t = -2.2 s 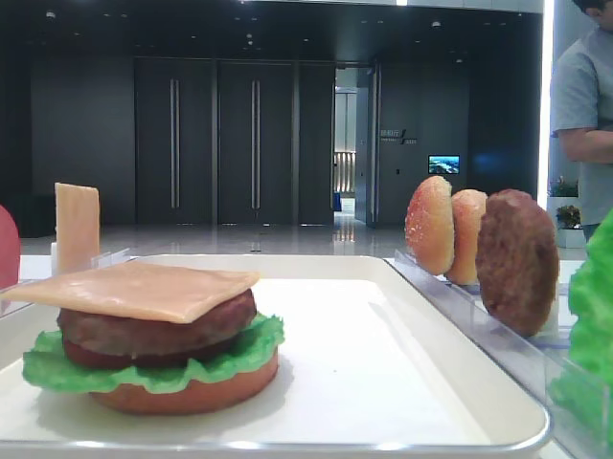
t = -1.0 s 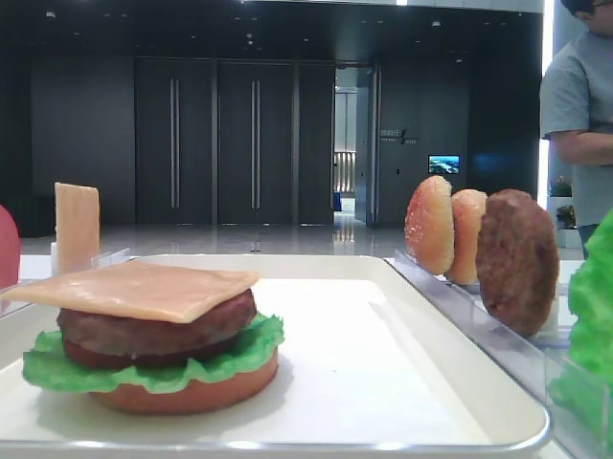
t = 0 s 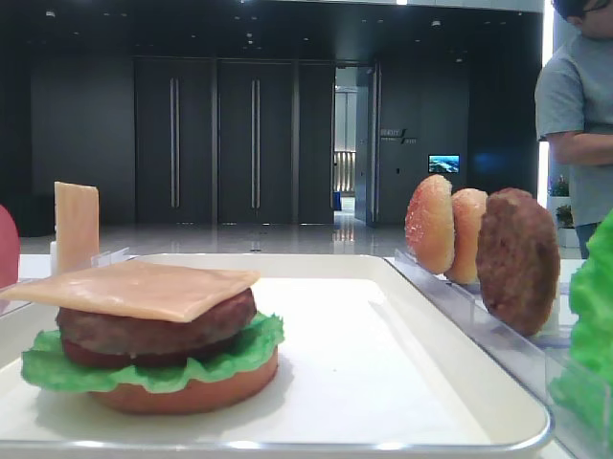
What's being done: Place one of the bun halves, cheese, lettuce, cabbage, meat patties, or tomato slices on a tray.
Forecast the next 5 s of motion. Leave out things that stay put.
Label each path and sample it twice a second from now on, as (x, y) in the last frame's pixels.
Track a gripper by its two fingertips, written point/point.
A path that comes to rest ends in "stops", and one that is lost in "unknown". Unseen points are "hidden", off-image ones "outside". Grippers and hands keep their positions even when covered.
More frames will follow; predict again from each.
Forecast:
black robot gripper: outside (582, 87)/(611, 107) (486, 84)/(570, 105) (376, 69)/(463, 91) (363, 119)/(446, 145) (369, 144)/(450, 164) (379, 159)/(460, 174) (377, 173)/(456, 187) (377, 186)/(453, 198) (381, 190)/(449, 200) (387, 202)/(449, 211)

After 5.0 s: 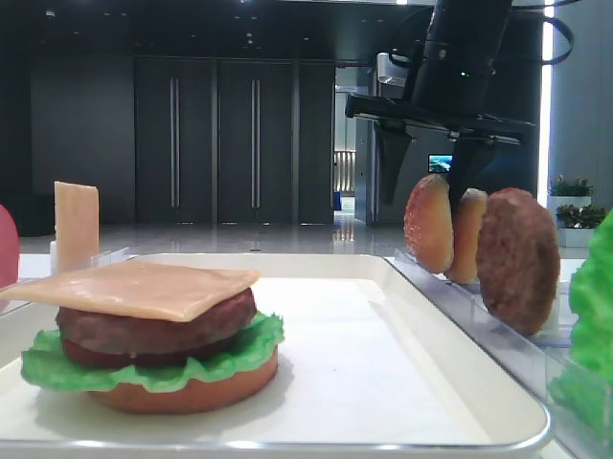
sesame top bun half: (429, 224) (424, 217) (428, 188) (426, 126) (401, 51) (296, 70) (188, 64) (140, 88) (103, 120) (84, 143) (112, 141)
black robot gripper: (387, 203)/(449, 212) (404, 200)/(436, 203) (408, 170)/(440, 173) (413, 96)/(445, 103) (406, 0)/(437, 15) (315, 0)/(343, 29) (202, 0)/(238, 39) (142, 8)/(188, 69) (94, 25)/(148, 103) (75, 48)/(127, 126) (104, 60)/(152, 128)

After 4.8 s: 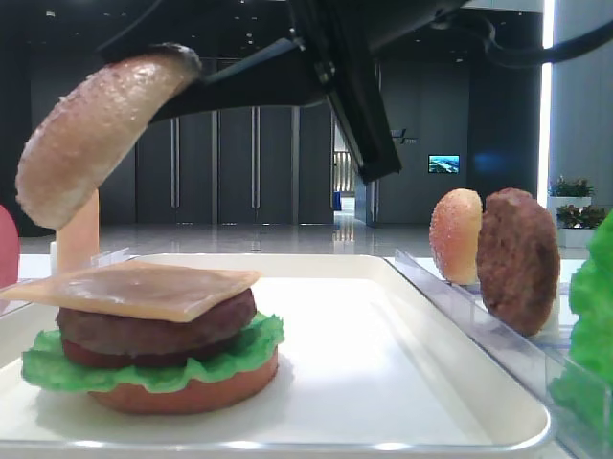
sesame top bun half: (104, 136) (122, 150) (104, 146) (93, 164) (85, 187) (90, 198) (99, 205) (112, 217) (129, 234) (146, 250) (155, 259)
black robot gripper: (98, 52)/(146, 122) (114, 73)/(161, 136) (95, 66)/(145, 133) (86, 82)/(139, 148) (79, 106)/(135, 168) (82, 117)/(142, 183) (87, 125)/(153, 196) (136, 106)/(198, 168) (225, 64)/(275, 104) (313, 22)/(352, 39) (359, 0)/(392, 6)

